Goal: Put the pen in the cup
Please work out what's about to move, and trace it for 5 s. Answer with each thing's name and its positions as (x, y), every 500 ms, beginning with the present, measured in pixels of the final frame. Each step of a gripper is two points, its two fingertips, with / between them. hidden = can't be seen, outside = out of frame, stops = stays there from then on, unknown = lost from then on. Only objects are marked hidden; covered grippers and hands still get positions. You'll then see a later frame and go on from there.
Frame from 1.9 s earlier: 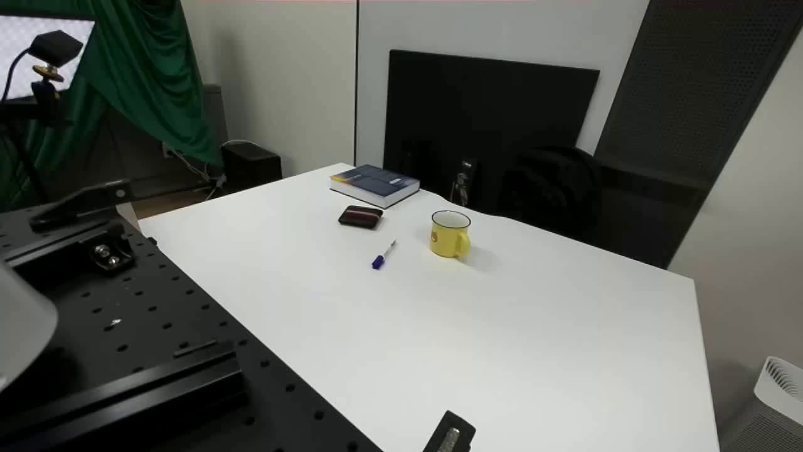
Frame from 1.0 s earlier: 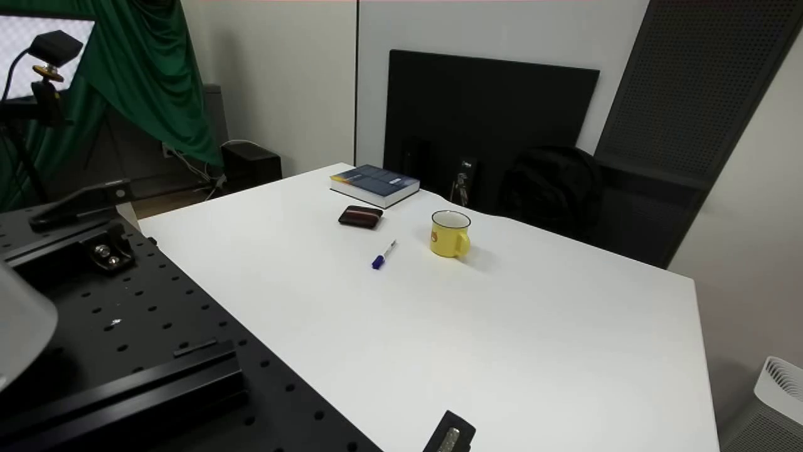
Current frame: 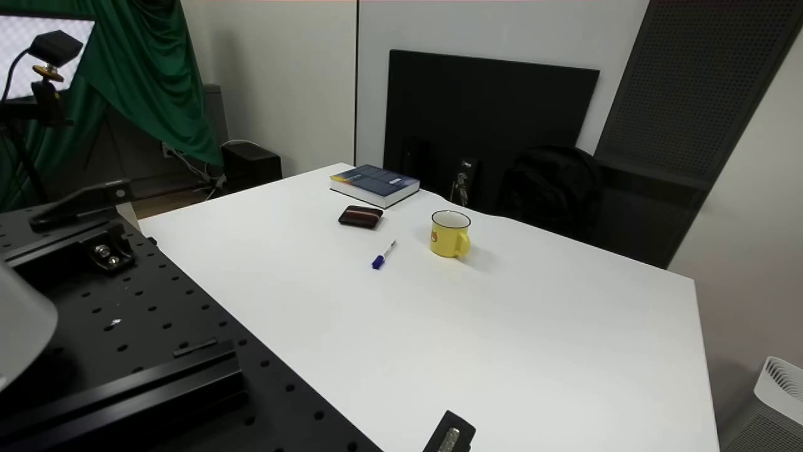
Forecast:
gripper: outside outside outside outside outside outside/(425, 2) (456, 33)/(409, 31) (436, 65)/(393, 60) (436, 69)/(393, 64) (433, 96)/(391, 90) (436, 125)/(396, 118)

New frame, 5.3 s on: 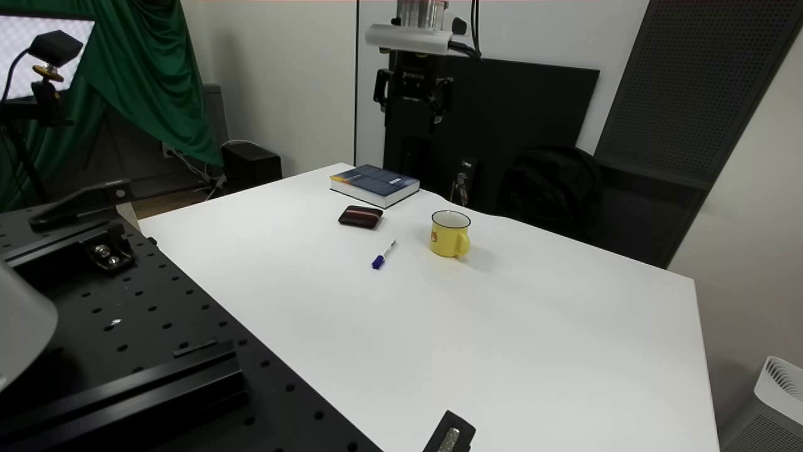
white pen with blue cap: (384, 255) (384, 255) (384, 255) (384, 255) (384, 255) (384, 255) (384, 255) (384, 255) (385, 256) (396, 261) (404, 263)
gripper: (431, 133)/(391, 126) (432, 135)/(392, 128) (438, 194)/(398, 187) (409, 231)/(369, 226) (417, 243)/(379, 233) (419, 246)/(385, 231) (420, 249)/(387, 237) (402, 244)/(370, 236) (405, 246)/(376, 240) (411, 251)/(397, 248) (422, 256)/(415, 254)

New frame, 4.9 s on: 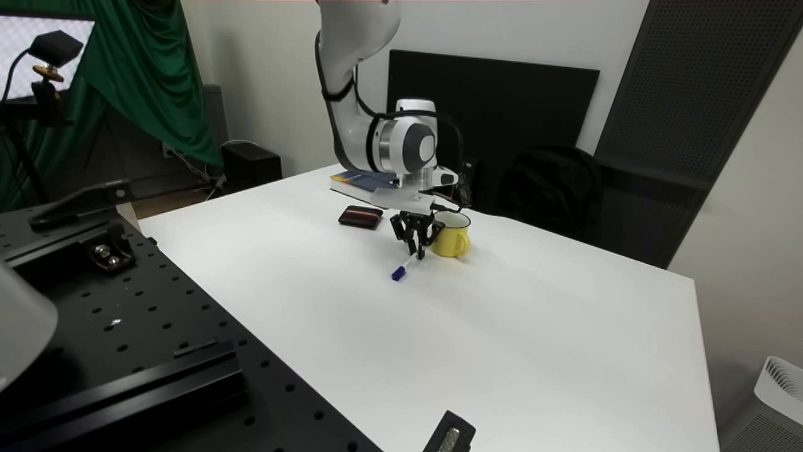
white pen with blue cap: (405, 266) (396, 233) (408, 193) (442, 161) (456, 144) (465, 167) (469, 197) (456, 217) (439, 229) (432, 230) (432, 230)
yellow mug: (450, 235) (450, 235) (450, 235) (450, 235) (450, 235) (450, 235) (450, 235) (450, 234) (442, 236) (434, 240) (434, 240)
gripper: (421, 256)/(414, 254) (406, 225)/(399, 223) (416, 182)/(409, 181) (460, 149)/(452, 150) (466, 117)/(458, 118) (477, 148)/(470, 148) (483, 179)/(475, 179) (471, 197)/(463, 196) (452, 218)/(430, 212) (444, 198)/(412, 193) (401, 189)/(366, 180)

